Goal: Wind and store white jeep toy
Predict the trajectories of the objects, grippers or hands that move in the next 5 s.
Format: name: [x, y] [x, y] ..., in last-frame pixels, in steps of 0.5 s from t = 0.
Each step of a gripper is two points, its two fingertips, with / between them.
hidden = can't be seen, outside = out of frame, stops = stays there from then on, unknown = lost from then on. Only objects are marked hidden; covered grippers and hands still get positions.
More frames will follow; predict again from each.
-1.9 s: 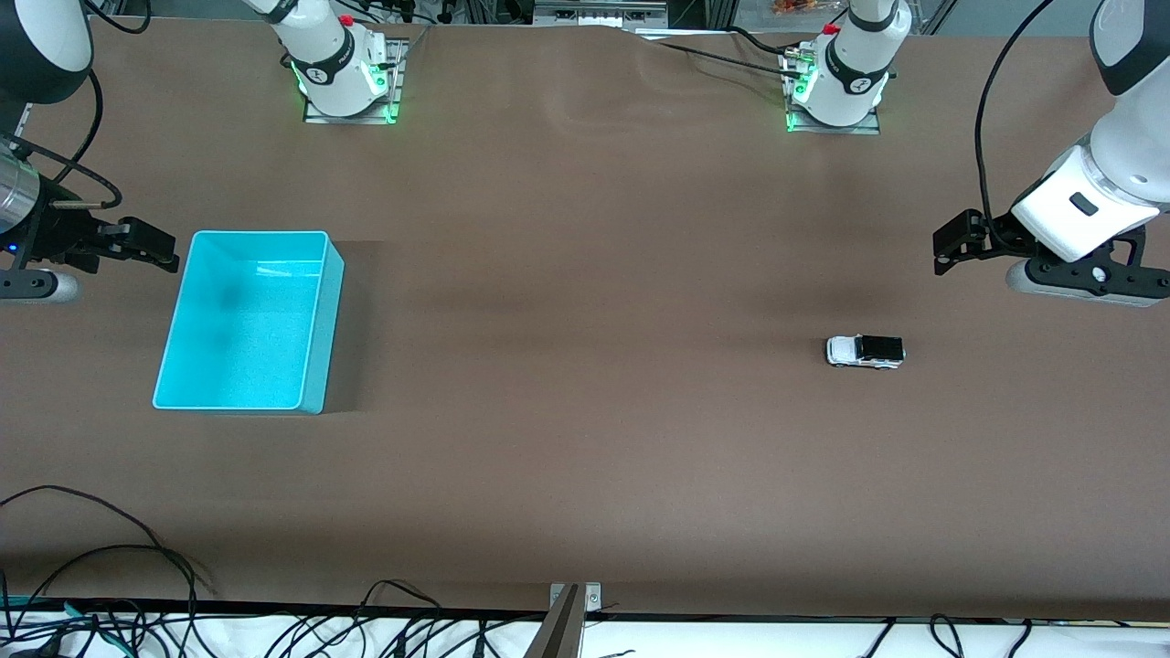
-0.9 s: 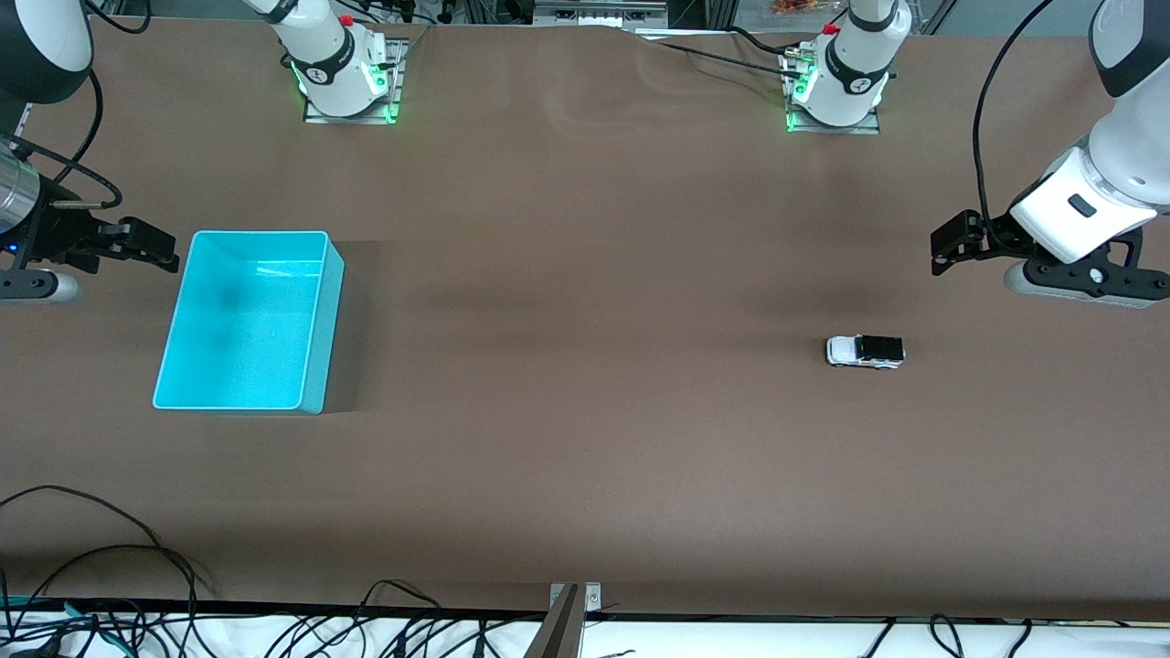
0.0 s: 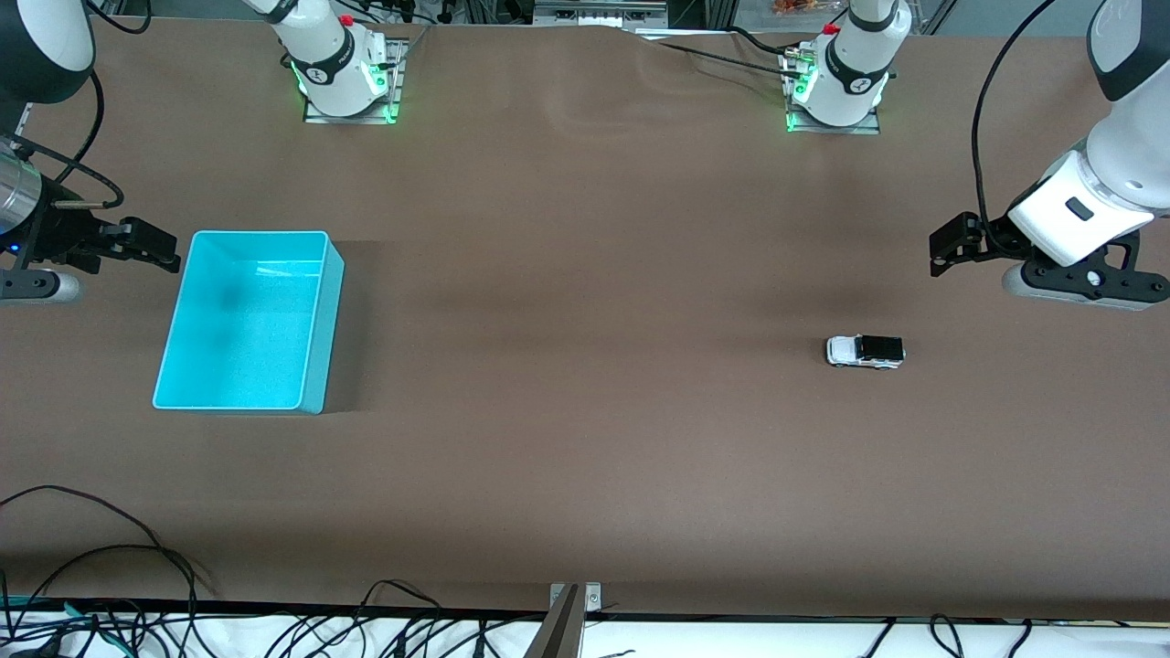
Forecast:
robot's left gripper: [936, 268]/[1009, 278] [935, 270]/[1008, 279] [937, 270]/[1010, 279] [939, 270]/[1012, 280] [932, 277]/[1004, 287] [911, 290]/[976, 311] [908, 295]/[960, 333] [911, 321]/[947, 370] [905, 338]/[925, 390] [885, 346]/[898, 396] [876, 338]/[882, 386]

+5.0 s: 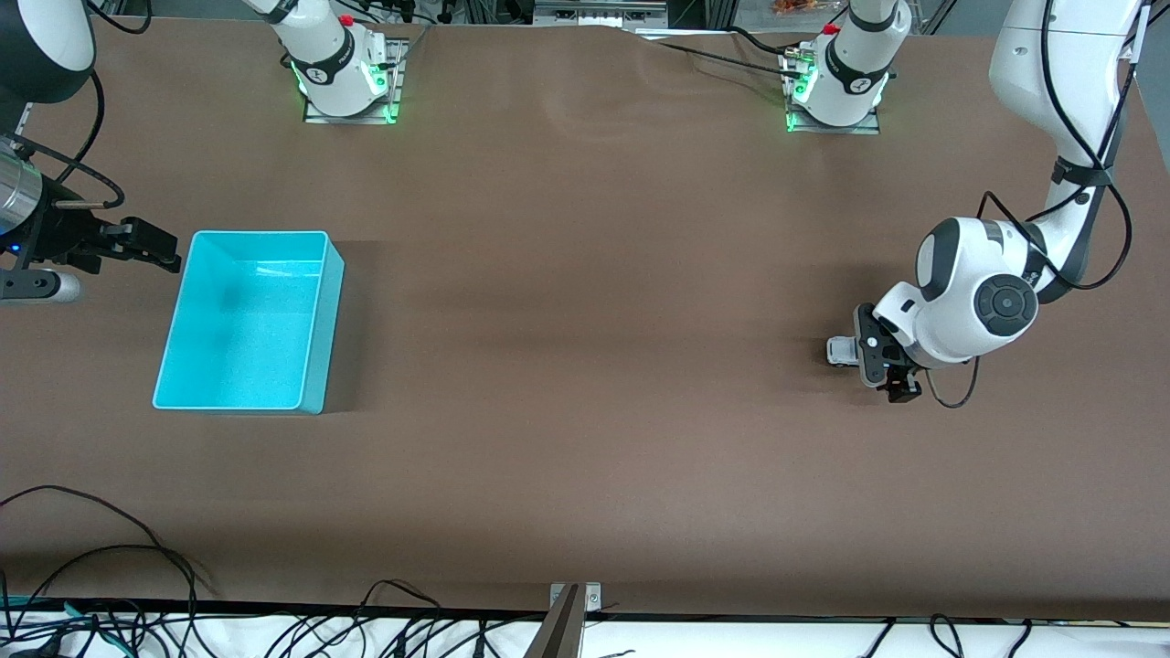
white jeep toy: [865, 351] [865, 351] [865, 351] [864, 350] [863, 349] [863, 349] [863, 349] [863, 349] [884, 351] [910, 353] [936, 355]
robot's left gripper: [876, 338]/[882, 386] [875, 329]/[880, 375] [871, 324]/[874, 370] [868, 333]/[869, 368] [866, 340]/[866, 364] [866, 340]/[866, 364] [866, 340]/[867, 365] [867, 340]/[867, 365] [868, 340]/[869, 365] [904, 341]/[907, 365] [939, 342]/[943, 367]

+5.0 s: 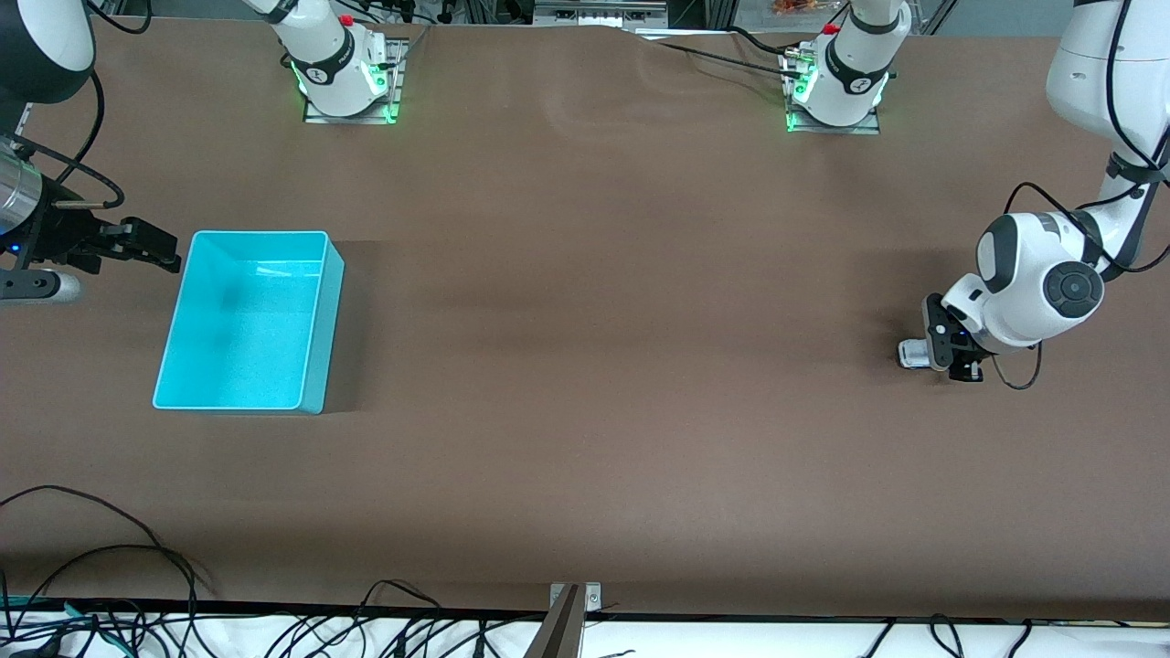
white jeep toy: [936, 355] [963, 355] [994, 356] [1009, 356] [1018, 356] [1021, 356] [1022, 356] [999, 356] [914, 351] [817, 347] [663, 343]
robot's left gripper: [939, 342]/[943, 367] [967, 343]/[972, 368] [997, 344]/[1002, 369] [1011, 345]/[1015, 369] [1022, 345]/[1026, 370] [1024, 346]/[1028, 370] [1027, 346]/[1031, 370] [1021, 340]/[1024, 382] [1040, 319]/[1044, 368] [1061, 309]/[1075, 361] [1013, 309]/[1042, 361]

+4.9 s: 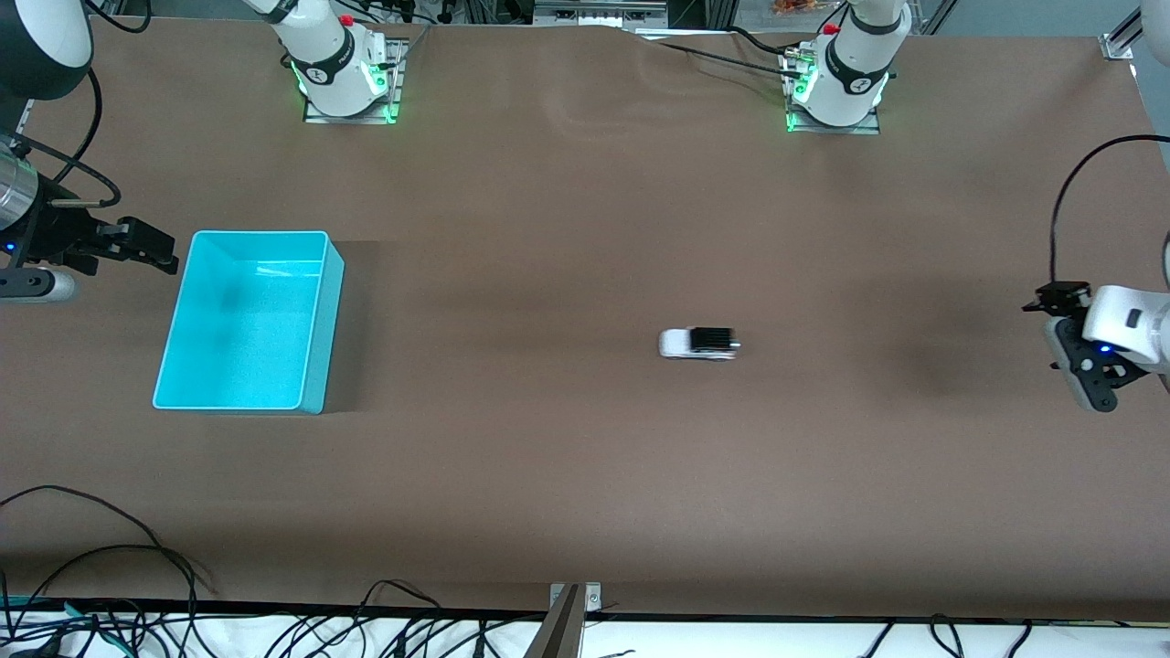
white jeep toy: [698, 344] [523, 340] [442, 338] [362, 336] [360, 336] [358, 336] stops
robot's left gripper: [1028, 308]/[1054, 360] [952, 307]/[993, 354] [889, 289]/[939, 331] [880, 272]/[939, 308] [925, 277]/[993, 304] [953, 255]/[1027, 274] [951, 253]/[1024, 270] [959, 248]/[1033, 263] [955, 249]/[1027, 262] [967, 248]/[1039, 259] [970, 239]/[1043, 251]
robot's right gripper: [98, 267]/[171, 267] [97, 266]/[170, 265] [100, 268]/[173, 267] [118, 282]/[188, 272] [160, 313]/[215, 272] [247, 343]/[269, 288] [305, 346]/[311, 294] [337, 350]/[339, 302] [347, 361]/[350, 315] [357, 349]/[359, 325] [362, 356]/[363, 331]

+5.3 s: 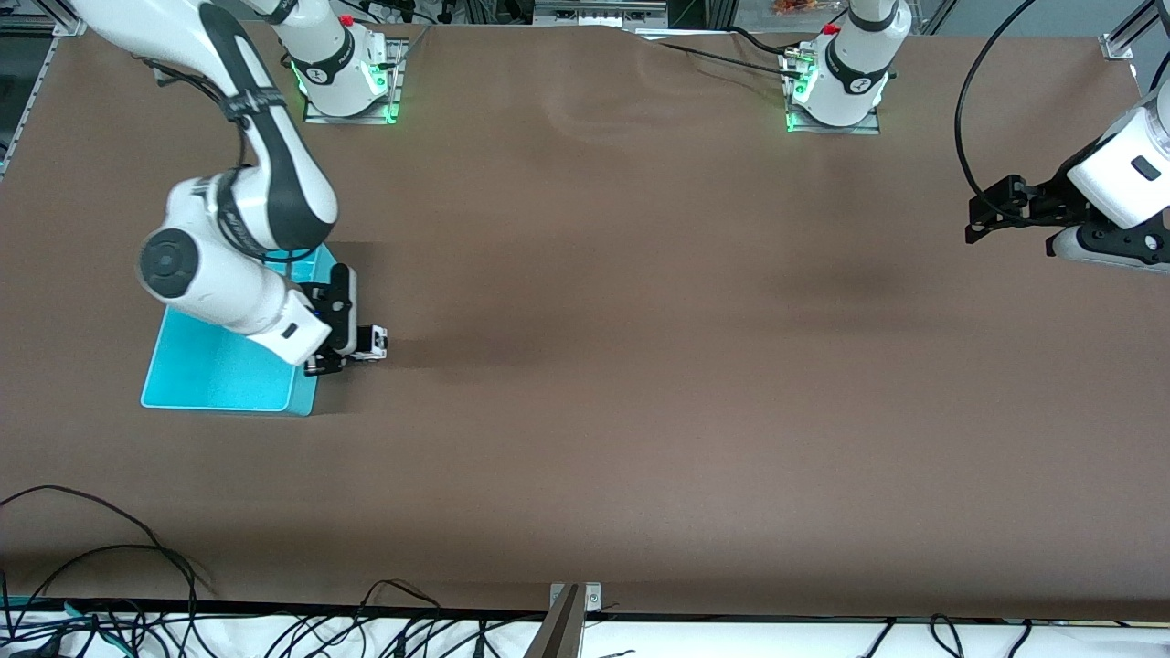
white jeep toy: [349, 342] [284, 320] [219, 298] [249, 291] [263, 286] stops
robot's left gripper: [970, 235]/[1044, 247] [970, 231]/[1043, 243] [974, 225]/[1048, 237] [976, 225]/[1050, 236] [987, 223]/[1063, 234] [986, 223]/[1063, 234] [986, 226]/[1062, 237] [989, 230]/[1065, 241] [990, 247]/[1065, 258] [991, 259]/[1067, 270] [991, 258]/[1067, 269]
robot's right gripper: [345, 357]/[346, 330] [245, 331]/[248, 301] [218, 311]/[219, 282] [250, 301]/[252, 275] [260, 295]/[262, 271] [260, 304]/[265, 260] [240, 326]/[243, 277] [181, 344]/[203, 288] [131, 327]/[184, 284] [106, 309]/[173, 291] [95, 302]/[168, 289]

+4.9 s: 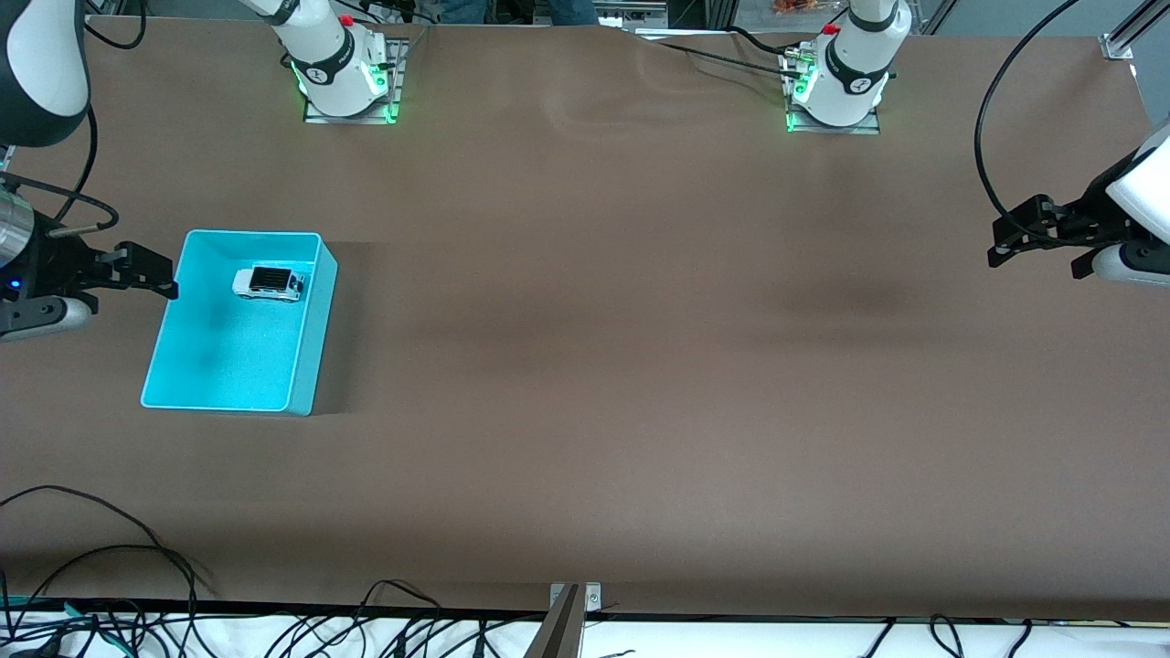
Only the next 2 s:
robot's left gripper: [993, 259]/[1069, 269] [987, 248]/[1066, 261] [978, 233]/[1055, 245] stops
robot's right gripper: [99, 304]/[171, 291] [85, 289]/[159, 284] [93, 248]/[167, 250] [100, 250]/[173, 252] [106, 255]/[178, 257]

